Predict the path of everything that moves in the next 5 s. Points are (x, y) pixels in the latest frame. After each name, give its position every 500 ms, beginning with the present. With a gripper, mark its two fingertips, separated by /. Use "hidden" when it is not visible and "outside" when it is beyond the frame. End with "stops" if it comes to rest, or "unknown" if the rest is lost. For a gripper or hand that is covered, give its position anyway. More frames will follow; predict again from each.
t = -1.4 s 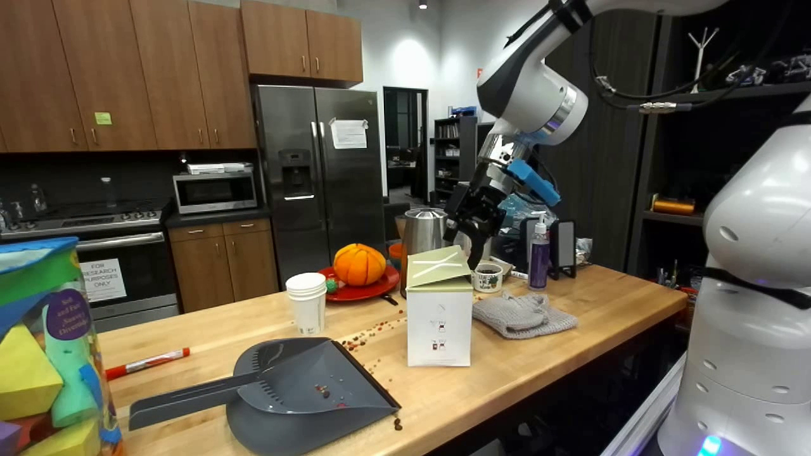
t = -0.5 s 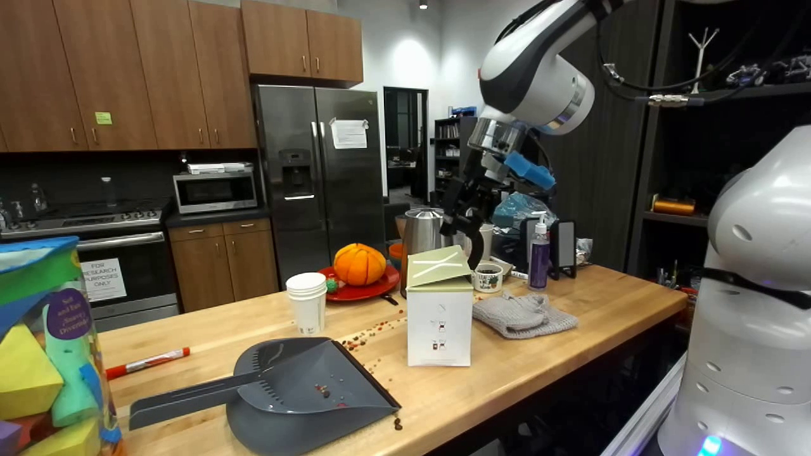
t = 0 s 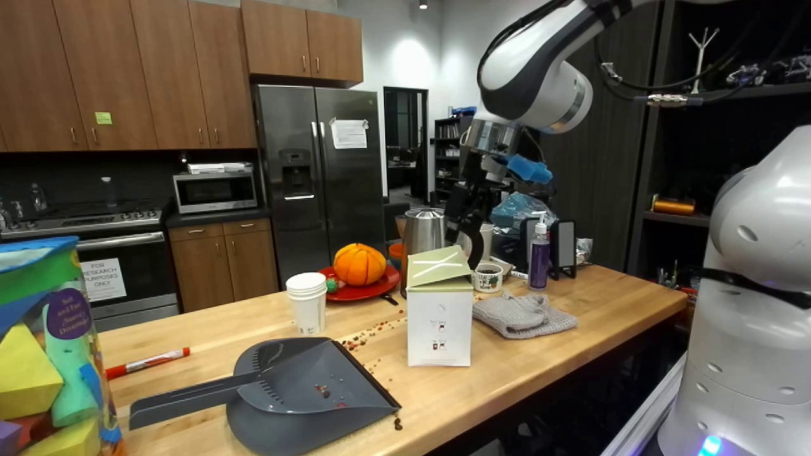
gripper: (471, 239)/(451, 243) (476, 242)/(462, 251) (486, 244)/(479, 254) (488, 245)/(482, 254) (480, 236)/(470, 245) (475, 231)/(463, 241) (468, 225)/(458, 238) (466, 227)/(458, 242) (465, 234)/(460, 251) (464, 240)/(460, 257) (462, 244)/(461, 261)

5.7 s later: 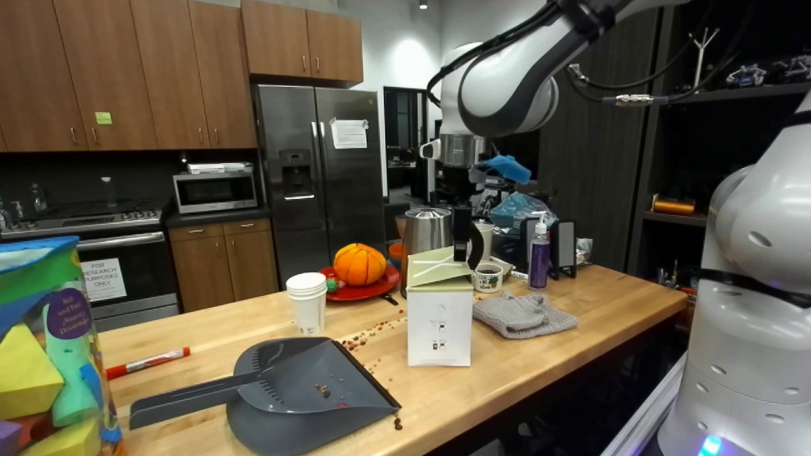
gripper: (459, 244)/(460, 261) (457, 247)/(456, 264) (457, 248)/(456, 265) (458, 251)/(456, 268) (458, 255)/(457, 271) (457, 256)/(456, 272) (456, 258)/(454, 274) (452, 253)/(450, 269) (455, 227)/(451, 245) (474, 206)/(466, 224) (480, 207)/(469, 224)

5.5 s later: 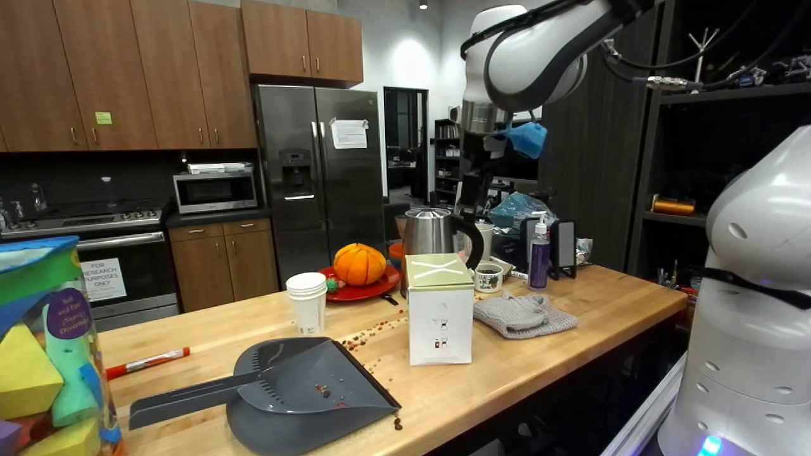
white box with green lid: (440, 310) (440, 310) (440, 310) (440, 310) (439, 310) (427, 309) (419, 307) stops
gripper: (480, 207)/(470, 224) (503, 210)/(497, 226) (519, 220)/(513, 233) (512, 253)/(500, 261) (496, 268)/(480, 275) (480, 271)/(463, 279) (471, 270)/(454, 278) (468, 267)/(452, 279) (474, 252)/(458, 270) (460, 248)/(449, 272) (450, 256)/(441, 285)

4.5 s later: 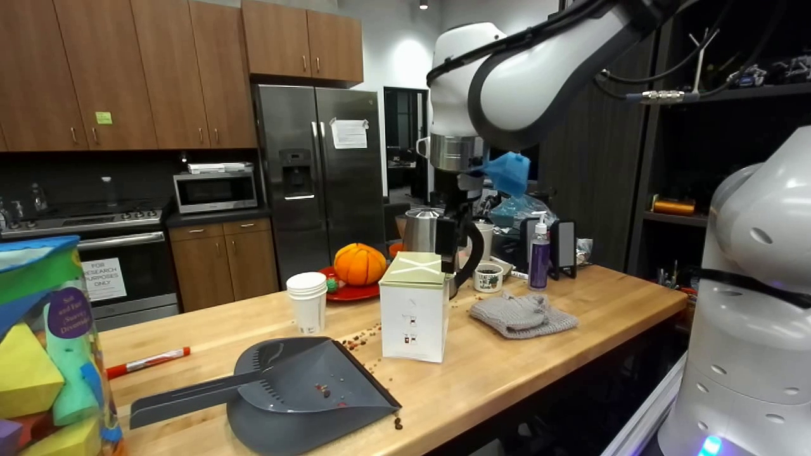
gripper: (459, 248)/(448, 272) (450, 256)/(441, 286) (442, 259)/(434, 293) (442, 254)/(433, 290) (441, 250)/(432, 287) (438, 248)/(430, 287) (436, 245)/(428, 284) (436, 238)/(428, 278) (438, 232)/(429, 272) (437, 227)/(429, 268) (436, 220)/(427, 262)

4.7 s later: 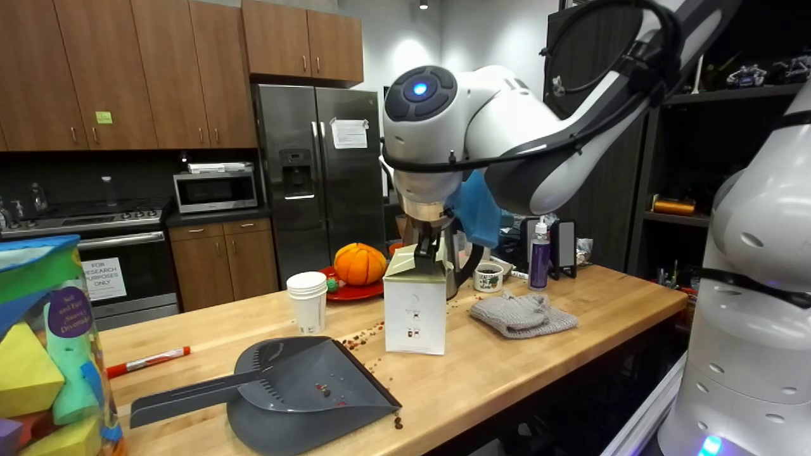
gripper: (437, 225)/(428, 266) (435, 219)/(426, 260) (434, 216)/(424, 257) (435, 207)/(425, 249) (432, 195)/(421, 237) (424, 180)/(410, 223) (415, 171)/(397, 209) (428, 200)/(412, 234) (434, 223)/(424, 256) (442, 237)/(435, 269) (446, 244)/(440, 277)

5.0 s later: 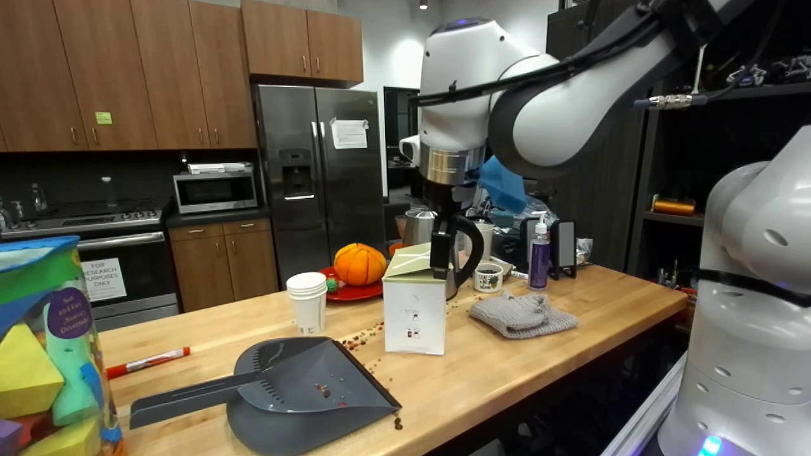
gripper: (446, 244)/(440, 277) (452, 250)/(448, 284) (449, 246)/(445, 282) (442, 239)/(436, 277) (443, 236)/(435, 274) (445, 233)/(436, 271) (443, 229)/(433, 267) (435, 217)/(422, 255) (429, 204)/(415, 241) (424, 183)/(407, 220) (415, 179)/(394, 209)

